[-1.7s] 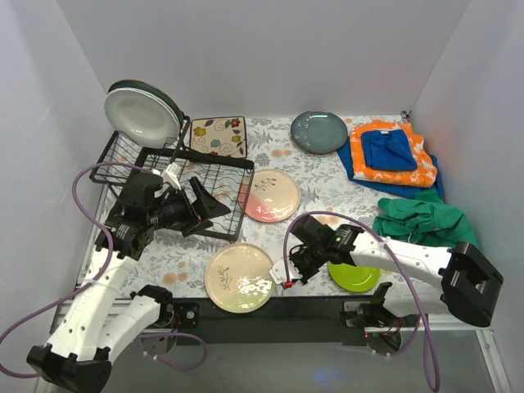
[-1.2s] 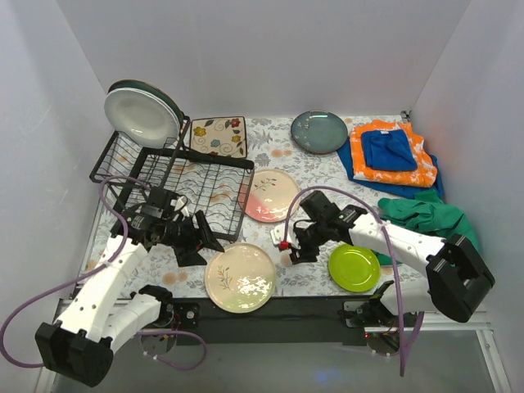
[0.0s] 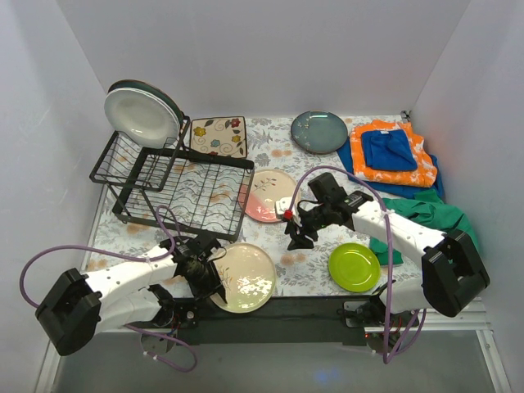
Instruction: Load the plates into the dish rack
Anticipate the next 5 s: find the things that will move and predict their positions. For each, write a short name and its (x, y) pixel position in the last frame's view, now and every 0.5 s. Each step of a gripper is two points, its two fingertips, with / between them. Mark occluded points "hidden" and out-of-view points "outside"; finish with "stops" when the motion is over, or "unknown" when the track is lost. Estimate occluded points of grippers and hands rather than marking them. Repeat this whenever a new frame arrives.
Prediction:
cream plate with twig pattern: (241, 278) (248, 281) (261, 278) (273, 267) (281, 257) (286, 251) (288, 251) (289, 252) (289, 259) (291, 259) (289, 252)
robot's left gripper: (216, 308)/(225, 302) (219, 306)/(223, 304) (227, 298)/(229, 296) (241, 273)/(243, 272) (248, 257)/(250, 256) (251, 248)/(253, 248) (254, 241)/(256, 241) (256, 240)/(258, 240) (254, 244)/(257, 244) (255, 239)/(268, 239) (261, 246)/(272, 250)
robot's right gripper: (287, 249)/(285, 234) (287, 248)/(284, 234) (288, 247)/(286, 232) (289, 241)/(290, 229) (282, 230)/(283, 218) (278, 219)/(277, 207) (280, 227)/(276, 219) (279, 233)/(276, 228) (279, 232)/(279, 232) (282, 233)/(282, 232) (283, 227)/(283, 226)

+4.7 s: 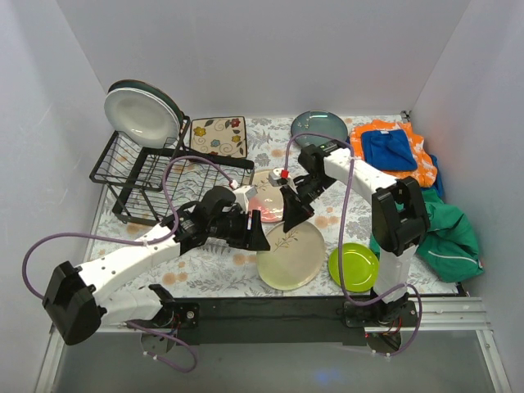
cream plate with twig pattern: (291, 255) (288, 249) (290, 249) (269, 247) (252, 236) (249, 228) (249, 226) (253, 217) (240, 183) (190, 130) (151, 108)
robot's left gripper: (257, 245)/(269, 247) (263, 245)/(274, 250) (271, 244)/(273, 246) (254, 242)/(257, 245) (238, 231)/(241, 234) (237, 221)/(240, 225) (237, 219)/(239, 223) (235, 206)/(242, 216) (186, 136)/(208, 149) (161, 101)/(191, 107) (152, 97)/(183, 101)
robot's right gripper: (282, 229)/(282, 229) (282, 223)/(282, 222) (282, 222)/(281, 221) (287, 232)/(277, 216) (286, 227)/(274, 204) (279, 237)/(264, 212) (268, 232)/(262, 221) (263, 217)/(262, 214) (256, 193)/(256, 190) (198, 121)/(199, 118) (162, 110)/(164, 108)

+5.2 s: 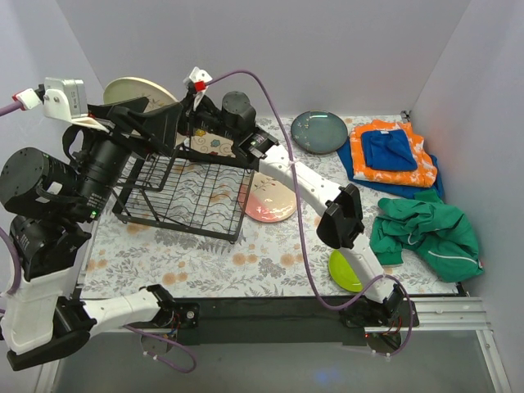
cream plate with twig pattern: (147, 113) (141, 117) (140, 120) (141, 122) (142, 124) (142, 124) (139, 128) (139, 130) (139, 130) (139, 127) (141, 124)
robot's left gripper: (148, 97)/(180, 101) (144, 106)/(176, 109) stops
robot's right gripper: (158, 116)/(159, 113) (152, 118)/(154, 115) (153, 120)/(155, 117) (157, 116)/(158, 113) (158, 123)/(159, 121) (158, 123)/(159, 120) (156, 122)/(157, 118) (157, 118)/(158, 115) (157, 119)/(159, 116) (164, 120)/(166, 117) (171, 116)/(173, 113)

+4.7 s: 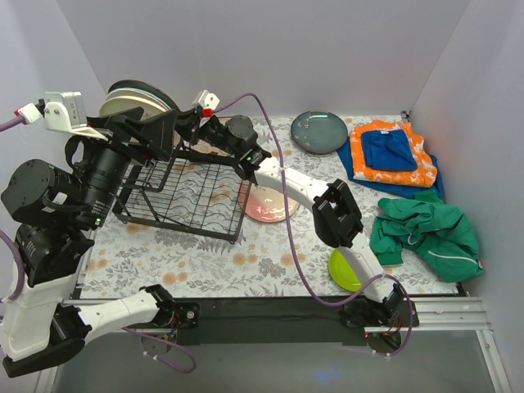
robot's left gripper: (143, 107)/(176, 108) (144, 108)/(175, 109) (144, 109)/(174, 109) (143, 109)/(173, 109) (142, 109)/(173, 109) (141, 109)/(171, 110) (153, 122)/(182, 120) (229, 151)/(258, 149) (253, 166)/(275, 154) (259, 159)/(275, 141) (255, 156)/(269, 138)
robot's right gripper: (167, 118)/(169, 115) (172, 115)/(174, 113) (170, 118)/(172, 115) (169, 117)/(171, 115) (167, 119)/(169, 117) (164, 124)/(170, 118) (231, 117)/(239, 93) (305, 149)/(321, 139) (323, 157)/(339, 144) (318, 165)/(325, 145) (316, 155)/(318, 147)

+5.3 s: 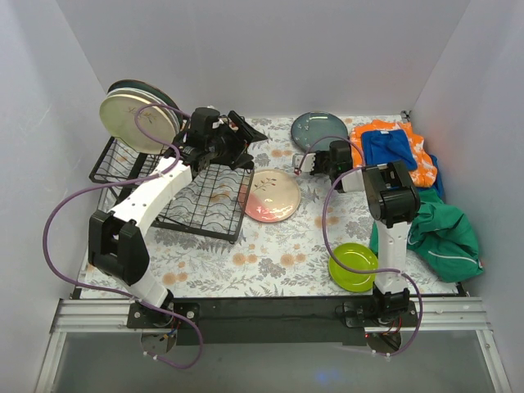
dark teal plate: (319, 133) (319, 149) (314, 155) (294, 168) (279, 177) (264, 188) (248, 206) (244, 213) (242, 214) (236, 200) (186, 145)
robot's left gripper: (252, 157)/(265, 138) (255, 163)/(267, 144) (262, 173)/(273, 153) (268, 174)/(273, 166) (259, 176)/(261, 174) (243, 182)/(245, 182) (227, 191)/(229, 193) (226, 194)/(228, 196) (225, 194)/(227, 196) (190, 141)/(214, 160) (138, 90)/(172, 99)
robot's right gripper: (317, 153)/(317, 153) (320, 165)/(320, 165) (320, 174)/(320, 174) (296, 189)/(296, 189) (288, 201)/(291, 184) (283, 204)/(289, 177) (277, 190)/(280, 170) (260, 207)/(261, 197) (260, 201)/(260, 201) (260, 193)/(260, 193) (208, 133)/(208, 133)

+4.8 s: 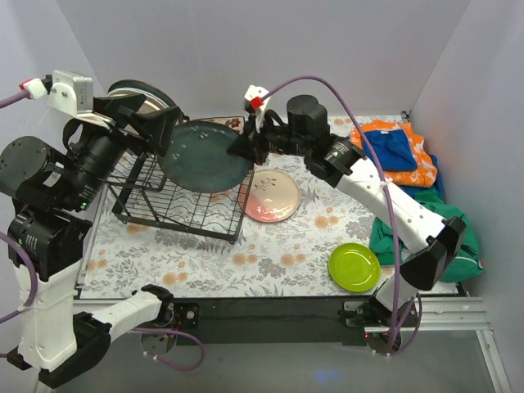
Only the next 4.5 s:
dark teal plate: (206, 156) (143, 121) (133, 125) (127, 125) (128, 126) (127, 131) (127, 135) (127, 136) (131, 135) (133, 132)
robot's left gripper: (145, 94)/(178, 105) (124, 86)/(158, 95) (116, 94)/(151, 99) (117, 101)/(153, 105) stops
robot's right gripper: (227, 148)/(227, 148) (166, 115)/(167, 115) (156, 121)/(156, 121) (153, 116)/(153, 116) (154, 115)/(155, 115) (152, 123)/(152, 123) (154, 127)/(155, 127) (154, 132)/(156, 130) (147, 116)/(154, 108) (147, 108)/(155, 100)

